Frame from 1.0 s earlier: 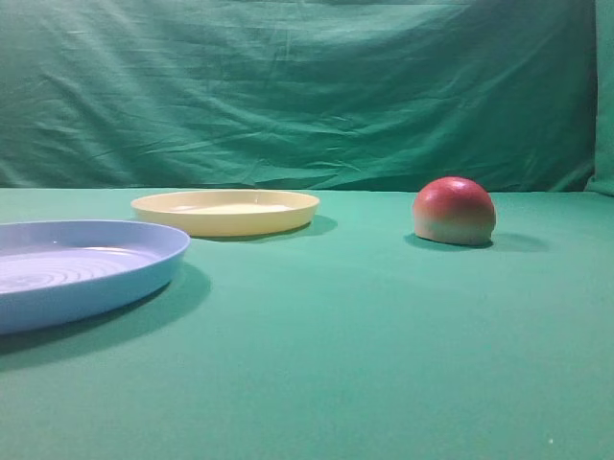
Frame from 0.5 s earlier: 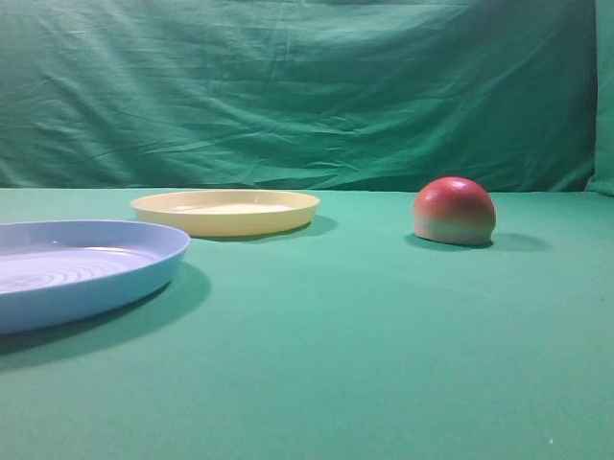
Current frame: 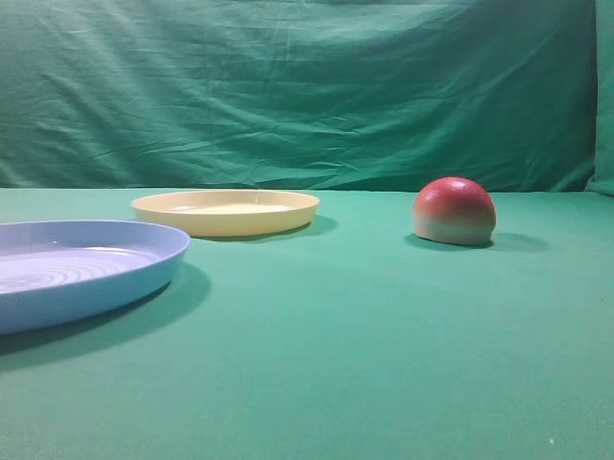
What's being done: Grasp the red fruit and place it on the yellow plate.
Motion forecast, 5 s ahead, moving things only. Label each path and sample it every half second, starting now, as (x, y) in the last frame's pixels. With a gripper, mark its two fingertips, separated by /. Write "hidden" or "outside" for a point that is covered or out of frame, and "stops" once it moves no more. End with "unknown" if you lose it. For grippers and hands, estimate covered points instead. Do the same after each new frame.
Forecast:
red fruit: (454, 211) (454, 211) (454, 211) (454, 211) (454, 211) (454, 211) (423, 176) (384, 133) (326, 129) (239, 183) (220, 195)
black robot gripper: outside outside outside outside (590, 21)/(612, 31) (463, 111)/(532, 121) (406, 124)/(474, 129) (366, 118)/(420, 116) (303, 128)/(358, 123) (208, 162)/(281, 159) (190, 144)/(266, 140)

